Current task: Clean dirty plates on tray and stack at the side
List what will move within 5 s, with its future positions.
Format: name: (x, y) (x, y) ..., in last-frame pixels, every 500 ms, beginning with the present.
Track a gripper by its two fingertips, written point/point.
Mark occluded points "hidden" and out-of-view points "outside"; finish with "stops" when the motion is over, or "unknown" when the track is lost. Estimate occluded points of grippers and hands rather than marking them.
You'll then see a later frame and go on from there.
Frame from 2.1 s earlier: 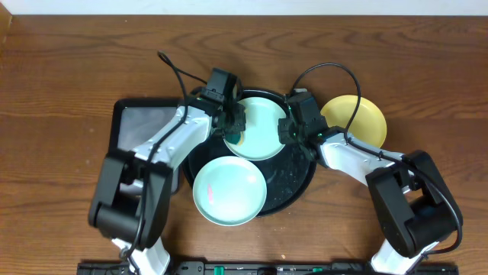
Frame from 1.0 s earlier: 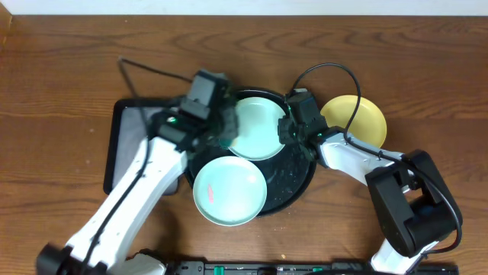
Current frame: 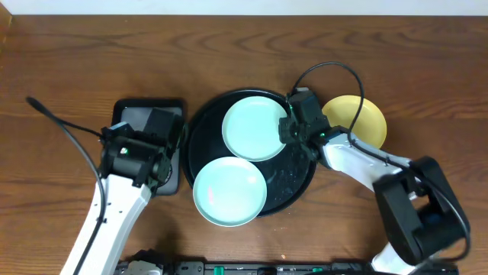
mint green plate: (255, 128) (235, 114) (209, 109) (179, 109) (154, 109) (148, 102) (148, 97) (152, 94) (155, 93) (159, 99) (171, 118)
robot's left gripper: (127, 174)/(130, 172) (115, 171)/(117, 169) stops
robot's right gripper: (287, 121)/(287, 121) (277, 99)/(277, 99) (238, 106)/(238, 106) (192, 94)/(192, 94) (183, 89)/(183, 89) (170, 90)/(170, 90) (166, 84)/(166, 84) (166, 85)/(166, 85) (166, 84)/(166, 84) (168, 87)/(168, 87) (187, 93)/(187, 93)

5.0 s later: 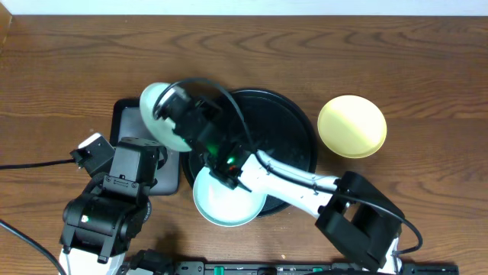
mint green plate: (171, 118) (204, 109) (239, 122) (239, 122) (239, 122) (239, 122) (239, 123) (239, 123) (239, 123) (249, 121) (287, 109)
robot's left gripper: (116, 172)/(119, 171) (117, 172)/(120, 171) (120, 170)/(123, 168) (123, 168)/(125, 166) (124, 167)/(127, 165) (127, 164)/(130, 163) stops
robot's right gripper: (187, 93)/(187, 93) (226, 86)/(226, 86) (338, 87)/(345, 88) (311, 96)/(344, 101) (265, 117)/(295, 109) (261, 122)/(284, 115) (264, 117)/(275, 115) (270, 117)/(270, 117) (270, 118)/(270, 118) (281, 118)/(281, 118) (320, 103)/(320, 103)

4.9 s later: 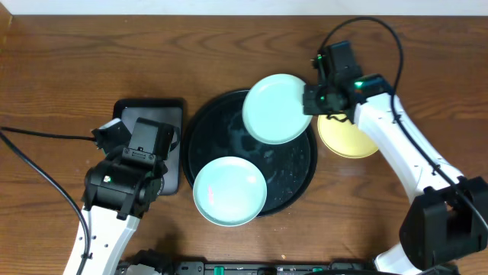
mint green plate: (278, 108) (323, 110) (337, 114) (351, 118) (351, 120) (348, 121) stops
robot's right gripper: (311, 102)/(311, 102) (360, 113)/(360, 113) (397, 124)/(397, 124) (389, 129)/(389, 129) (385, 129)/(385, 129) (378, 129)/(386, 132) (339, 120)/(362, 128) (264, 149)/(282, 140) (245, 169)/(263, 152) (251, 179)/(265, 166) (254, 176)/(262, 168)

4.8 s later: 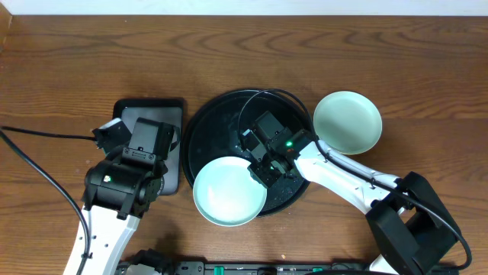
mint green plate with pink smear: (230, 191) (230, 191) (230, 191) (230, 191) (230, 191) (230, 191) (231, 192) (239, 187) (251, 156) (260, 142) (261, 143)
robot's left gripper: (127, 164)/(130, 162) (127, 164)/(130, 162) (128, 164)/(130, 163) (128, 164)/(130, 163) (129, 160)/(131, 158) (135, 137)/(138, 136) (142, 139)/(145, 138) (144, 138)/(146, 137) (144, 138)/(147, 138) (150, 124)/(152, 124) (159, 125)/(162, 125)
robot's right gripper: (253, 177)/(263, 168) (255, 181)/(265, 171) (256, 176)/(261, 172) (258, 175)/(260, 173) (257, 176)/(260, 173) (257, 176)/(260, 173) (256, 176)/(261, 172) (261, 173)/(261, 173) (286, 131)/(286, 131) (289, 130)/(292, 129) (288, 136)/(294, 135)

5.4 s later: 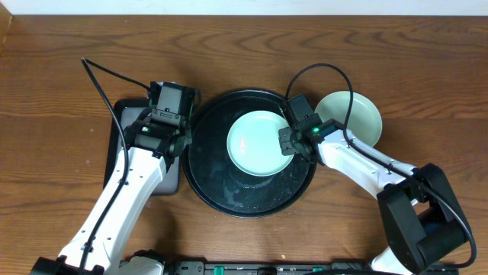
mint green plate with pink smear: (261, 143) (261, 143) (260, 143) (259, 143) (254, 145) (250, 148) stops
green and yellow sponge: hidden hidden hidden hidden hidden hidden hidden hidden hidden (178, 126) (202, 122)
robot's left gripper: (162, 124)/(164, 124) (162, 122)/(165, 122) (162, 122)/(165, 122) (167, 123)/(170, 123) (168, 124)/(170, 125) (169, 123)/(171, 123) (169, 123)/(171, 123) (170, 120)/(172, 120) (165, 116)/(167, 116) (177, 125)/(179, 125) (203, 117)/(206, 117)
robot's right gripper: (290, 139)/(295, 138) (292, 139)/(295, 138) (292, 137)/(292, 137) (285, 137)/(293, 136) (286, 140)/(286, 140) (280, 144)/(281, 144) (279, 145)/(280, 144) (278, 145)/(281, 144) (277, 145)/(281, 145) (275, 146)/(281, 145) (279, 144)/(285, 143)

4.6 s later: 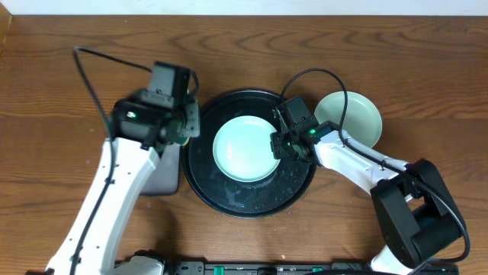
mint green plate with pink smear: (247, 148) (248, 148) (248, 148) (244, 149) (239, 151) stops
green and yellow sponge: (178, 126) (208, 121) (220, 128) (221, 130) (221, 135) (219, 137) (214, 141) (215, 144) (216, 147) (218, 149) (223, 150)
robot's left gripper: (180, 116)/(182, 116) (209, 120)/(211, 120) (220, 126)/(222, 126) (221, 129)/(223, 129) (221, 133)/(223, 132) (217, 134)/(219, 134) (213, 139)/(215, 138) (212, 139)/(214, 139) (216, 141)/(218, 140) (216, 146)/(219, 145) (221, 150)/(223, 149)
robot's right gripper: (275, 146)/(281, 145) (281, 143)/(286, 142) (280, 143)/(284, 143) (279, 144)/(279, 144) (271, 147)/(272, 147) stops

